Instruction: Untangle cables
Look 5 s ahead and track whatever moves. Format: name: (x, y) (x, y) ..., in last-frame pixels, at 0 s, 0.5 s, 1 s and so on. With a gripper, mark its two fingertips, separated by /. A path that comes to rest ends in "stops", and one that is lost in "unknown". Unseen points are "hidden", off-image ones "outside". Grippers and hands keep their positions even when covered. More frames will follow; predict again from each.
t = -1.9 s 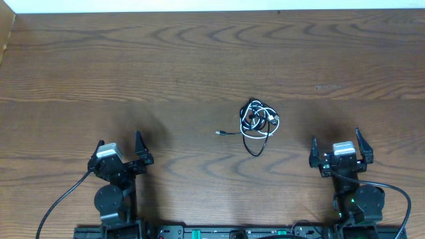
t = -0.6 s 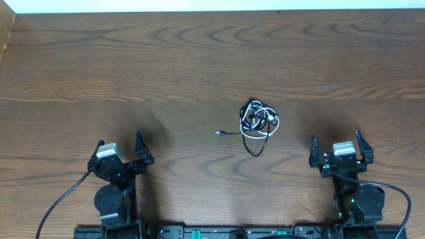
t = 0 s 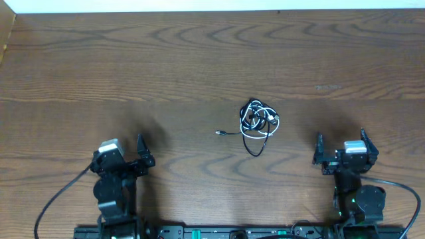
white cable: (259, 120) (259, 120) (259, 120) (259, 120) (259, 120) (260, 121) (266, 123) stops
robot's left gripper: (109, 145)/(141, 136) (120, 127)/(151, 121) (148, 132)/(179, 133) (158, 105)/(187, 103) (185, 85)/(214, 83) (218, 102)/(246, 104) (237, 112)/(262, 114) (234, 110)/(254, 110) (238, 94)/(260, 95) (245, 114)/(255, 114) (250, 121)/(253, 121)
robot's right gripper: (319, 133)/(358, 131) (318, 126)/(356, 123) (305, 124)/(339, 117) (293, 118)/(324, 108) (301, 114)/(334, 111) (306, 114)/(341, 114) stops

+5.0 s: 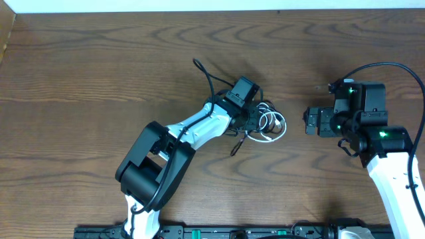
black cable: (255, 125) (246, 126) (252, 132) (267, 121) (266, 104) (265, 111) (264, 113) (263, 112) (265, 110) (264, 112) (256, 111)
white cable: (267, 123) (262, 122) (272, 128) (282, 123) (266, 113) (265, 117) (265, 117) (264, 116) (263, 119) (271, 119) (276, 117)
robot's left gripper: (250, 121)/(253, 121) (252, 116)/(254, 116) (265, 120)/(266, 120) (262, 120)/(270, 123) (228, 102)/(239, 104) (236, 99)/(248, 100) (241, 105)/(253, 107) (237, 106)/(249, 108) (244, 106)/(245, 106) (216, 106)/(217, 106) (168, 84)/(169, 84)
robot's right gripper: (305, 115)/(339, 115) (295, 112)/(324, 111) (279, 109)/(302, 106) (285, 107)/(285, 107) (268, 102)/(268, 102) (263, 103)/(263, 103) (262, 101)/(262, 101) (261, 102)/(261, 102) (262, 103)/(263, 103) (305, 123)/(305, 123) (342, 126)/(342, 126)

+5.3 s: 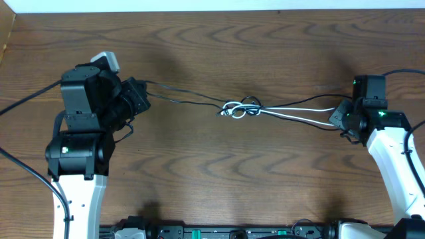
black cable: (244, 106) (253, 108) (262, 110) (270, 119) (275, 127) (272, 132) (268, 138) (265, 142) (275, 144) (276, 141) (265, 137)
white cable: (274, 112) (275, 115) (277, 118) (281, 123) (281, 123) (279, 124) (275, 125) (274, 131) (279, 137) (276, 136) (269, 135)
robot's left gripper: (140, 85)/(141, 84) (108, 92)/(109, 91) (164, 95)/(177, 91) (219, 98)/(236, 99) (256, 93)/(271, 97) (266, 105)/(279, 107) (263, 106)/(264, 106) (266, 113)/(267, 113) (273, 117)/(274, 118) (278, 120)/(279, 120) (263, 112)/(264, 112)
robot's right gripper: (345, 119)/(345, 119) (363, 113)/(363, 113) (290, 111)/(303, 111) (317, 117)/(336, 122) (314, 118)/(333, 124) (311, 121)/(329, 126) (306, 116)/(324, 121) (276, 112)/(287, 108) (273, 113)/(282, 109) (279, 112)/(279, 112) (280, 114)/(293, 111)

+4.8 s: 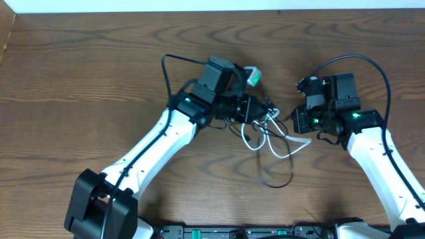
black cable: (270, 137) (259, 136) (249, 130) (245, 134) (243, 140) (244, 137) (245, 137) (245, 138) stops
white cable: (272, 133) (265, 136) (258, 134) (241, 135) (226, 138) (227, 140) (228, 141) (228, 142) stops
robot's left gripper: (265, 111)/(266, 111) (269, 112)/(270, 112) (271, 108)/(271, 108) (237, 102)/(238, 102) (222, 106)/(223, 107) (203, 103)/(214, 104) (223, 125)/(239, 129) (236, 133)/(241, 134) (245, 131)/(249, 132) (244, 129)/(256, 133) (256, 131)/(257, 131)
robot's right gripper: (294, 115)/(294, 115) (269, 118)/(281, 109) (260, 116)/(270, 103) (268, 102)/(268, 102) (293, 110)/(294, 110) (292, 111)/(294, 111) (292, 111)/(294, 111) (292, 111)/(294, 111) (289, 115)/(292, 114) (286, 115)/(290, 115) (284, 116)/(289, 115)

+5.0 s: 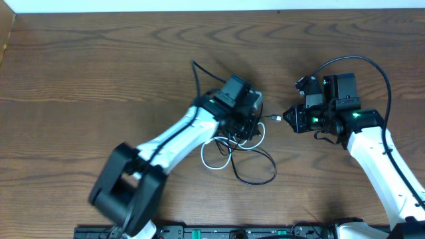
black cable: (247, 140) (253, 144) (260, 141) (274, 129) (274, 127) (275, 127) (275, 127) (276, 126) (277, 126) (277, 126) (267, 126)
white cable: (232, 142) (240, 133) (247, 135) (271, 118) (270, 114) (269, 114) (269, 114) (270, 115) (272, 116) (272, 116) (266, 116)
robot's left gripper: (256, 131)/(257, 131) (258, 105)/(259, 105) (268, 106)/(269, 107) (232, 101)/(242, 104) (234, 107)/(249, 109) (238, 123)/(254, 125) (241, 130)/(254, 133) (224, 127)/(233, 129) (235, 126)/(247, 128) (239, 127)/(253, 130) (221, 126)/(233, 129)
robot's right gripper: (284, 116)/(289, 115) (263, 114)/(271, 107) (263, 98)/(264, 96) (291, 102)/(291, 102) (284, 102)/(284, 102) stops

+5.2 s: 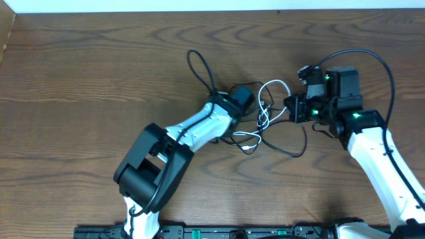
black cable: (264, 126) (293, 119) (355, 131) (313, 97) (239, 90) (239, 90) (239, 90) (239, 92) (246, 101) (265, 119) (266, 126)
white cable: (264, 116) (345, 102) (367, 131) (331, 78) (222, 79) (222, 79) (222, 79) (224, 86) (234, 98) (252, 110) (256, 118)
robot's left gripper: (203, 126)/(214, 128) (171, 126)/(181, 125) (142, 128)/(150, 126) (184, 114)/(196, 110) (220, 118)/(233, 116) (212, 96)/(226, 96) (212, 92)/(226, 89) (223, 95)/(224, 95) (241, 99)/(242, 99) (258, 112)/(259, 112) (266, 119)/(267, 119)
robot's right gripper: (287, 101)/(287, 101) (390, 102)/(390, 102) outside (335, 69)/(335, 69) (306, 88)/(310, 88) (308, 101)/(332, 105) (307, 101)/(334, 105) (307, 101)/(333, 105) (294, 110)/(316, 107) (274, 113)/(286, 107) (270, 111)/(282, 107)

